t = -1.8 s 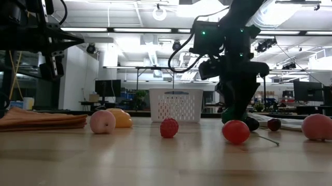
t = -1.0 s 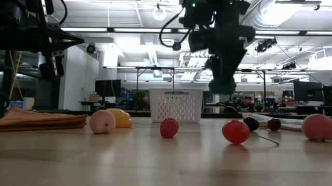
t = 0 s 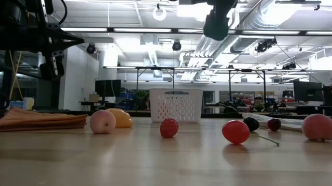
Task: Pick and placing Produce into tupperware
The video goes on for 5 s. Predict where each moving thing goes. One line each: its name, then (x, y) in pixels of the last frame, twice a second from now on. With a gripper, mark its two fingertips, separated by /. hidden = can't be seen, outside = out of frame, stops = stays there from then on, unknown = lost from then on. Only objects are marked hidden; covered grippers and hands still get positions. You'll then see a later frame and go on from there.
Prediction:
green bell pepper: (216, 30) (221, 24) (222, 25) (202, 33) (186, 30) (181, 38) (175, 60) (174, 68) (179, 76) (178, 80) (177, 85)
robot's right gripper: (218, 27)/(215, 37) (222, 19)/(219, 31) (223, 25)/(220, 34) (201, 33)/(202, 38) (183, 30)/(186, 32) (179, 37)/(182, 39) (173, 62)/(176, 64) (172, 68)/(176, 71) (176, 76)/(180, 79) (174, 84)/(178, 88) (174, 89)/(178, 92)

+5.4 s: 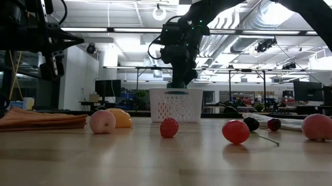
green bell pepper: (176, 88) (172, 108) (172, 112) stops
robot's left gripper: (84, 41)/(84, 41) (84, 41)/(84, 41) (84, 41)/(84, 41) (84, 41)/(84, 41) (84, 41)/(84, 41) (84, 41)/(84, 41) (84, 41)/(84, 41) (84, 41)/(84, 41) (80, 36)/(80, 36) (78, 27)/(76, 21) outside
robot's right gripper: (174, 88)/(178, 92) (174, 87)/(179, 93) (174, 81)/(178, 86) (194, 74)/(194, 80) (197, 70)/(197, 76) (199, 32)/(200, 41) (214, 7)/(216, 18) outside/(224, 9) outside outside/(235, 7) (234, 23)/(243, 39)

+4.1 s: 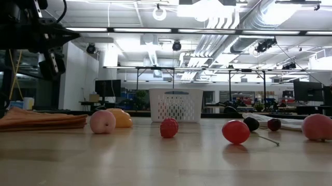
robot's left gripper: (79, 35)/(79, 35) (78, 24)/(76, 16) outside (92, 3)/outside (96, 27)/(86, 13) (105, 40)/(93, 28) (109, 63)/(95, 50) (116, 88)/(102, 79) (120, 101)/(108, 96) (118, 115)/(106, 113) (120, 119)/(107, 116)
robot's right gripper: outside (231, 3)/(237, 16) (235, 24)/(243, 39) (244, 36)/(252, 48) (251, 45)/(259, 55) (252, 38)/(260, 49) stops

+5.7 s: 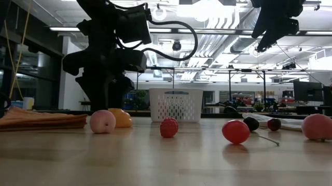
yellow bell pepper half: (115, 118) (115, 118) (115, 118) (115, 118) (115, 118) (115, 118) (115, 118) (115, 118) (123, 107) (134, 93) (148, 75)
robot's left gripper: (119, 120)/(106, 118) (119, 120)/(106, 119) (120, 120)/(107, 119) (120, 120)/(107, 120) (120, 121)/(105, 119) (120, 120)/(106, 120) (118, 120)/(107, 119) (117, 120)/(107, 119) (116, 117)/(106, 115) (135, 97)/(127, 93) (148, 79)/(142, 73)

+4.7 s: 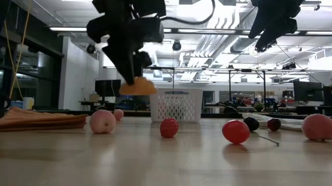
yellow bell pepper half: (138, 87) (154, 68) (167, 47) (172, 29) (168, 22) (160, 25) (155, 29) (157, 35) (159, 47) (162, 62) (167, 72)
robot's left gripper: (141, 89)/(134, 84) (156, 70)/(151, 64) (168, 49)/(165, 42) (170, 31)/(167, 25) (164, 26)/(163, 20) (156, 26)/(157, 22) (151, 32)/(153, 27) (152, 35)/(154, 30) (157, 52)/(159, 47) (158, 67)/(161, 62) (166, 74)/(169, 69)
robot's right gripper: (249, 40)/(256, 48) (250, 40)/(256, 48) (251, 33)/(257, 44) (251, 31)/(257, 42) (250, 30)/(256, 41) stops

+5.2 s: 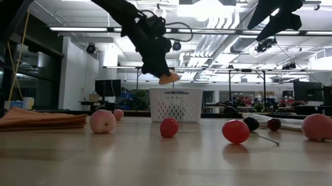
yellow bell pepper half: (169, 78) (172, 87) (173, 92) (174, 102) (175, 110) stops
robot's left gripper: (166, 82)/(169, 77) (168, 90)/(172, 87) (169, 94)/(172, 91) (170, 94)/(175, 90) (172, 92)/(177, 86) (174, 75)/(176, 72) (170, 56)/(170, 56) (162, 33)/(162, 33) (137, 2)/(137, 2) outside outside

